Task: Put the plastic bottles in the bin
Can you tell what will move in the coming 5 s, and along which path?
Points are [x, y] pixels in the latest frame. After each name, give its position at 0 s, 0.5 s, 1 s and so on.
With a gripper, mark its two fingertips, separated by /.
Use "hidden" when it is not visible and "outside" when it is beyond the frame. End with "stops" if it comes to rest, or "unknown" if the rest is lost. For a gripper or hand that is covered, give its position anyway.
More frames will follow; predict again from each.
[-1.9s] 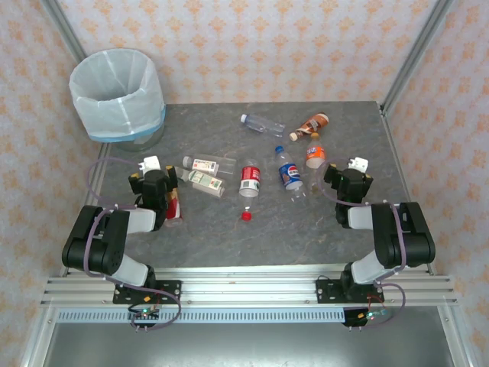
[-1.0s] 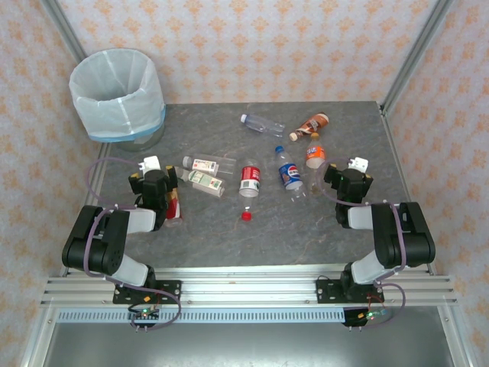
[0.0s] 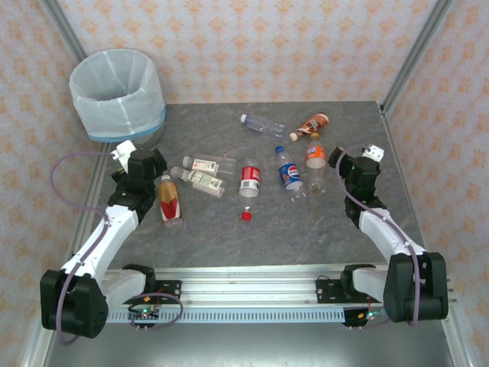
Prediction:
red and gold label bottle: [170, 201] [170, 202] [171, 202] [171, 203] [170, 195] [164, 167] [170, 114] [138, 67] [121, 53] [123, 73] hidden
robot's left gripper: [124, 169]/[151, 154] [147, 197]/[173, 184] [159, 211]/[184, 201] [165, 213]/[185, 206] [164, 205]/[182, 199] [162, 179]/[178, 171] [169, 127]/[185, 120] [138, 77]/[157, 69] [113, 66]/[131, 56] [120, 81]/[140, 69] [126, 80]/[148, 66]
robot's right gripper: [341, 150]/[366, 163] [331, 153]/[351, 168] [327, 155]/[347, 169] [321, 156]/[342, 169] [315, 154]/[336, 165] [296, 152]/[317, 159] [282, 149]/[305, 152] [286, 150]/[310, 154] [291, 152]/[316, 156] [293, 155]/[318, 159] [294, 158]/[319, 163]

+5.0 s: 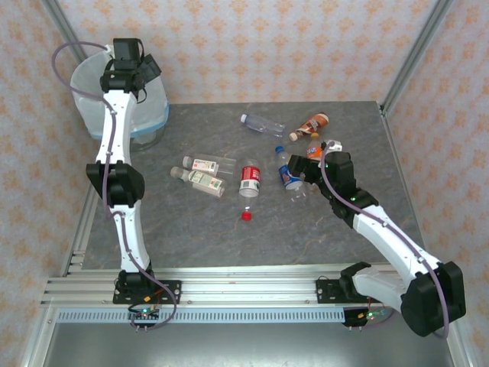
blue label Pepsi bottle: [290, 175] [290, 175] [290, 175] [290, 175] [289, 174] [289, 172] [288, 167] [286, 155] [280, 147] [267, 144] [255, 141]
robot's left gripper: [126, 80]/[147, 67] [135, 80]/[161, 65] [155, 111]/[181, 99] [155, 139]/[180, 127] [155, 147]/[180, 136] [159, 150]/[184, 139] [173, 151]/[194, 140] [197, 152]/[217, 143] [223, 151]/[242, 144] [244, 138]/[262, 132] [246, 123]/[260, 117]
robot's right gripper: [294, 158]/[319, 163] [289, 176]/[313, 181] [281, 177]/[305, 179] [285, 187]/[308, 187] [285, 191]/[305, 191] [286, 190]/[304, 188] [286, 185]/[301, 184] [283, 175]/[297, 175] [269, 168]/[281, 167] [250, 162]/[261, 159] [245, 163]/[255, 160]

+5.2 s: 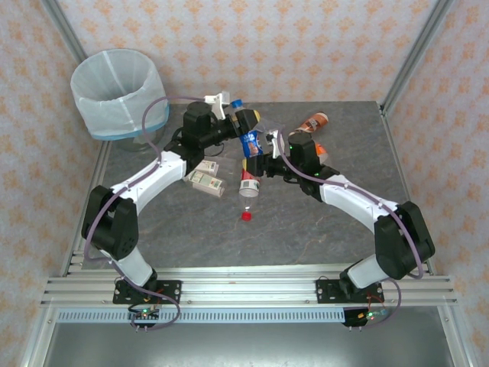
blue label Pepsi bottle: [250, 140] [249, 140] [245, 141] [237, 140] [220, 133] [188, 115] [146, 88] hidden hidden hidden hidden
robot's left gripper: [247, 120]/[258, 115] [248, 121]/[258, 118] [244, 122]/[255, 120] [236, 121]/[247, 119] [214, 115]/[227, 112] [177, 88]/[194, 86] [123, 57]/[143, 55] [93, 28]/[112, 24] [86, 35]/[104, 30] [86, 61]/[103, 55] [86, 72]/[111, 61]
robot's right gripper: [244, 162]/[254, 159] [243, 162]/[253, 159] [244, 162]/[260, 157] [261, 159]/[283, 156] [272, 155]/[297, 157] [272, 154]/[296, 157] [271, 154]/[296, 158] [274, 152]/[299, 156] [276, 154]/[301, 157] stops

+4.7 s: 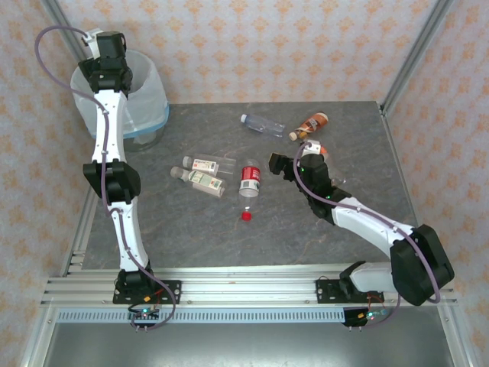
orange label Fanta bottle: [322, 161] [322, 161] [322, 161] [322, 161] [322, 161] [323, 160] [325, 158] [323, 158] [321, 157] [317, 155] [309, 153]
robot's left gripper: [85, 67]/[107, 59] [89, 74]/[115, 61] [114, 58]/[143, 45] [139, 80]/[166, 67] [140, 97]/[164, 81] [142, 112]/[164, 95] [143, 122]/[165, 104] [144, 125]/[166, 107] [146, 128]/[167, 110] [147, 129]/[168, 111] [157, 128]/[177, 111]
robot's right gripper: [276, 155]/[300, 159] [276, 156]/[300, 161] [284, 156]/[310, 158] [313, 161]/[340, 163] [328, 167]/[354, 166] [325, 172]/[349, 167] [323, 175]/[344, 168] [323, 177]/[339, 171] [324, 178]/[338, 173] [323, 182]/[337, 177] [307, 172]/[322, 169]

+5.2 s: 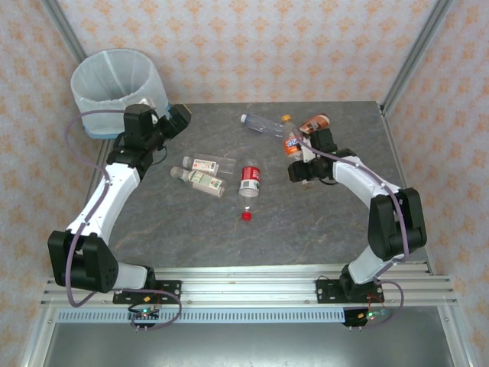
orange label Fanta bottle: [296, 153] [270, 152] [253, 153] [247, 156] [247, 156] [245, 156] [243, 156] [241, 156] [235, 149] [214, 119] [170, 74]
robot's left gripper: [165, 128]/[185, 112] [202, 128]/[224, 118] [228, 134]/[248, 127] [233, 117]/[248, 113] [238, 118]/[244, 116] [238, 118]/[245, 116] [233, 116]/[240, 114] [230, 115]/[237, 113] [226, 111]/[233, 110] [209, 74]/[218, 75] [146, 24]/[158, 23]
robot's right gripper: [293, 174]/[308, 171] [261, 168]/[274, 166] [247, 175]/[259, 171] [244, 180]/[254, 175] [244, 180]/[254, 175] [243, 180]/[256, 174] [246, 178]/[264, 169] [251, 172]/[271, 162] [269, 157]/[293, 152] [277, 154]/[301, 153] [277, 153]/[302, 153]

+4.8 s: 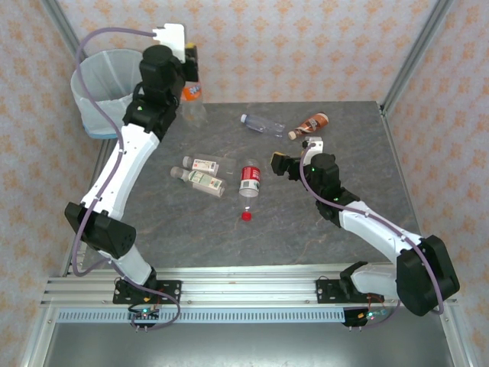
orange label Fanta bottle: [192, 91] [138, 49] [124, 53] [120, 63] [117, 75] [116, 82] [115, 87] [115, 91] stops
robot's left gripper: [177, 45]/[188, 45] [92, 9]/[101, 2] [76, 22]/[82, 12] [72, 35]/[78, 26] [82, 57]/[91, 43] [89, 63]/[109, 40] [98, 49]/[124, 27] [125, 69]/[154, 51] [159, 138]/[183, 120] [187, 189]/[208, 171] [201, 197]/[221, 179]
robot's right gripper: [277, 154]/[302, 153] [277, 154]/[302, 154] [278, 157]/[302, 158] [278, 158]/[302, 159] [278, 159]/[302, 160] [277, 161]/[301, 162] [276, 163]/[300, 163] [276, 164]/[300, 165] stops

